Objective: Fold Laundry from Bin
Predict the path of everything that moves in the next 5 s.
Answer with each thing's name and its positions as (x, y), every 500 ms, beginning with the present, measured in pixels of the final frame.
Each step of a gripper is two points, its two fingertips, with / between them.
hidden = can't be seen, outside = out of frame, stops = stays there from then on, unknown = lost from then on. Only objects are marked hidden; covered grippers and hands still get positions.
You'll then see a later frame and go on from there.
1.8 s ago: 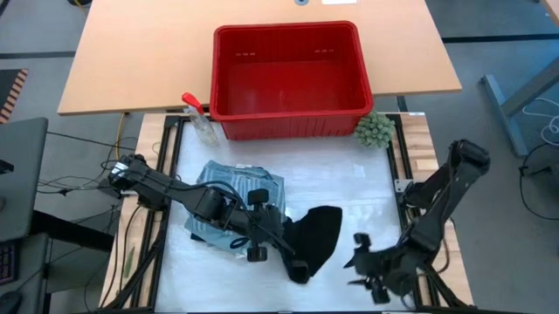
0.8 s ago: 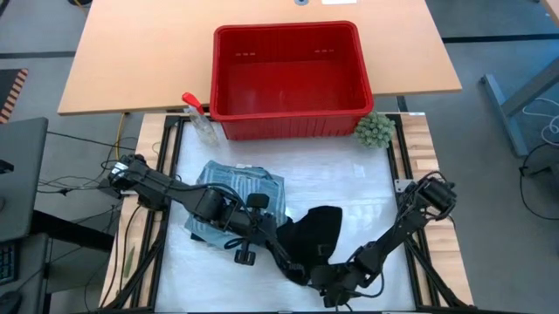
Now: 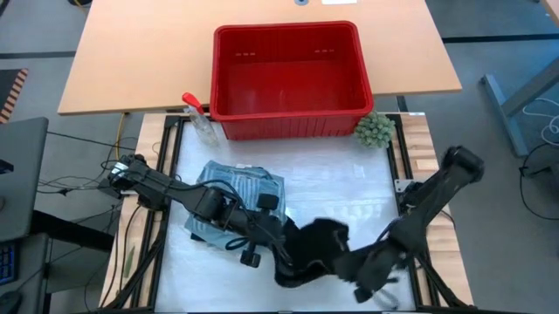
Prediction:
black garment with lettered band: (313, 249) (315, 256) (303, 247) (304, 241) (301, 237) (301, 237) (301, 237) (300, 236) (312, 226) (326, 213) (324, 212)
robot's left gripper: (278, 237)/(278, 237) (300, 219)/(300, 219) (301, 214)/(301, 214) (308, 216)/(308, 216) (310, 219)/(310, 219) (312, 219)/(312, 219) (313, 219)/(313, 219) (317, 219)/(317, 219) (303, 193)/(304, 206) (296, 223)/(292, 237) (316, 223)/(311, 235)
robot's right gripper: (327, 275)/(326, 273) (339, 251)/(339, 250) (322, 247)/(322, 246) (315, 231)/(314, 229) (321, 224)/(319, 221) (321, 225)/(318, 217) (315, 225)/(309, 211) (312, 229)/(310, 224) (328, 218)/(328, 216) (345, 198)/(345, 196) (343, 202)/(342, 200)

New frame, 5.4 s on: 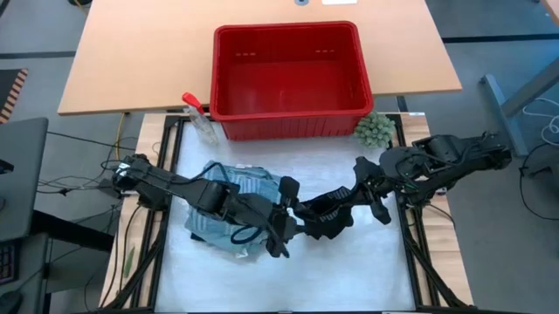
black garment with lettered band: (324, 213) (322, 215) (322, 210) (311, 217) (299, 224) (289, 229) stops
robot's left gripper: (314, 214)/(310, 229) (310, 209)/(307, 223) (303, 213)/(299, 226) (303, 214)/(303, 215) (286, 225)/(286, 225) (247, 223)/(247, 223) (249, 216)/(249, 216) (240, 218)/(240, 218) stops
robot's right gripper: (343, 204)/(343, 203) (336, 206)/(336, 205) (333, 200)/(333, 198) (333, 202)/(332, 200) (346, 208)/(345, 198) (319, 213)/(318, 200) (292, 206)/(291, 193) (293, 198)/(290, 183) (287, 206)/(282, 190) (276, 208)/(272, 193) (279, 202)/(279, 201)

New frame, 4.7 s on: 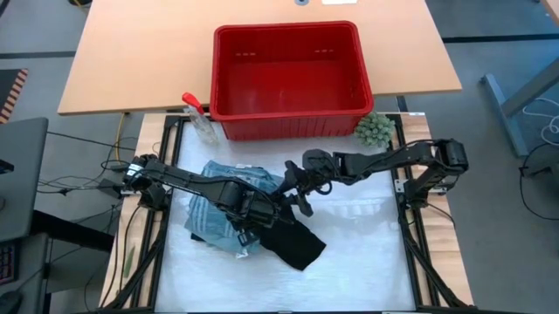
black garment with lettered band: (287, 230) (295, 230) (313, 226) (330, 230) (331, 230) (332, 231) (327, 221) (311, 194) (310, 173) (309, 188) (306, 190)
robot's left gripper: (240, 220)/(240, 220) (245, 221)/(246, 225) (270, 198)/(272, 209) (311, 204)/(310, 224) (323, 207)/(323, 229) (321, 216)/(320, 234) (321, 227)/(321, 227) (313, 176)/(313, 176) (311, 163)/(311, 163) (311, 171)/(311, 171) (310, 190)/(310, 190)
robot's right gripper: (276, 205)/(273, 195) (293, 201)/(292, 200) (329, 206)/(329, 205) (332, 225)/(332, 224) (328, 225)/(328, 223) (326, 219)/(326, 218) (332, 220)/(331, 215) (353, 207)/(351, 199) (329, 208)/(329, 208) (312, 231)/(312, 231) (298, 217)/(298, 217)

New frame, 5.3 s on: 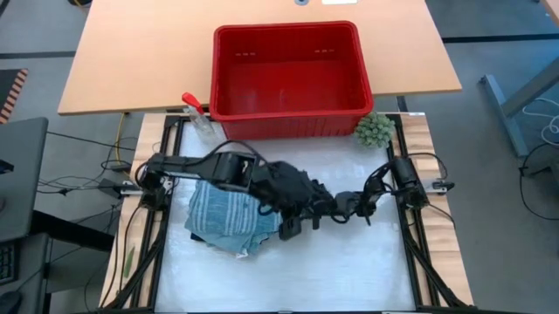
black garment with lettered band: (306, 199) (313, 212) (302, 228) (300, 232) (298, 237) (301, 245) (308, 239) (310, 240) (295, 231) (265, 206) (244, 191)
robot's left gripper: (311, 212)/(311, 212) (311, 235)/(311, 235) (296, 219)/(296, 219) (295, 215)/(296, 220) (291, 207)/(295, 225) (296, 218)/(298, 235) (296, 232)/(297, 249) (303, 236)/(303, 245) (300, 234)/(300, 235) (249, 199)/(249, 200) (236, 194)/(237, 195)
robot's right gripper: (291, 208)/(291, 208) (292, 202)/(292, 201) (286, 226)/(286, 226) (286, 233)/(286, 233) (289, 238)/(289, 238) (292, 243)/(291, 243) (293, 241)/(293, 241) (298, 243)/(298, 243) (310, 226)/(310, 225) (324, 225)/(324, 224) (323, 236)/(323, 236)

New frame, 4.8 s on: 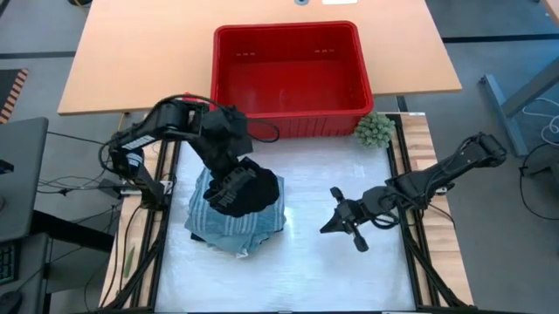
black garment with lettered band: (245, 188) (241, 195) (237, 199) (235, 197) (235, 196) (238, 194) (238, 195) (237, 197) stops
robot's left gripper: (243, 193)/(244, 193) (245, 196)/(245, 196) (241, 194)/(242, 193) (231, 192)/(234, 191) (219, 186)/(221, 183) (214, 158)/(214, 164) (237, 186)/(237, 198) (231, 204)/(234, 215) (231, 205)/(234, 216) (226, 188)/(226, 201) (202, 173)/(204, 181)
robot's right gripper: (321, 232)/(321, 232) (324, 238)/(323, 238) (302, 202)/(302, 202) (242, 189)/(243, 189) (229, 197)/(229, 197) (232, 195)/(232, 195) (234, 168)/(234, 168) (230, 185)/(230, 185) (229, 185)/(229, 185) (233, 164)/(233, 164) (267, 193)/(267, 192)

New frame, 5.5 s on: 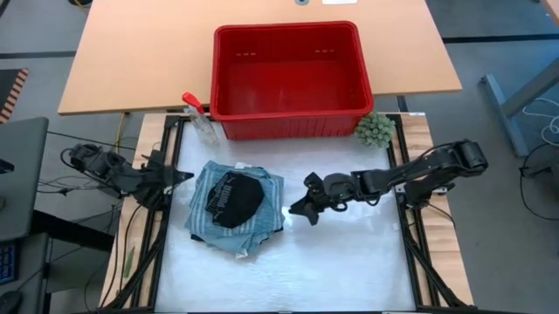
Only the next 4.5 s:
black garment with lettered band: (235, 199) (235, 199) (235, 199) (235, 199) (235, 199) (235, 202) (234, 206) (234, 210) (239, 210) (244, 208)
robot's left gripper: (190, 176)/(194, 176) (197, 175)/(201, 173) (214, 170)/(218, 172) (211, 158)/(216, 158) (206, 164)/(211, 161) (204, 176)/(210, 174) (214, 185)/(219, 183) (216, 193)/(221, 193) (220, 196)/(224, 196) (229, 190)/(230, 190)
robot's right gripper: (288, 212)/(290, 208) (293, 223)/(298, 216) (283, 233)/(290, 230) (269, 239)/(277, 238) (269, 244)/(278, 241) (269, 241)/(277, 238) (266, 230)/(276, 228) (253, 233)/(264, 231) (257, 221)/(267, 219) (262, 216)/(266, 215)

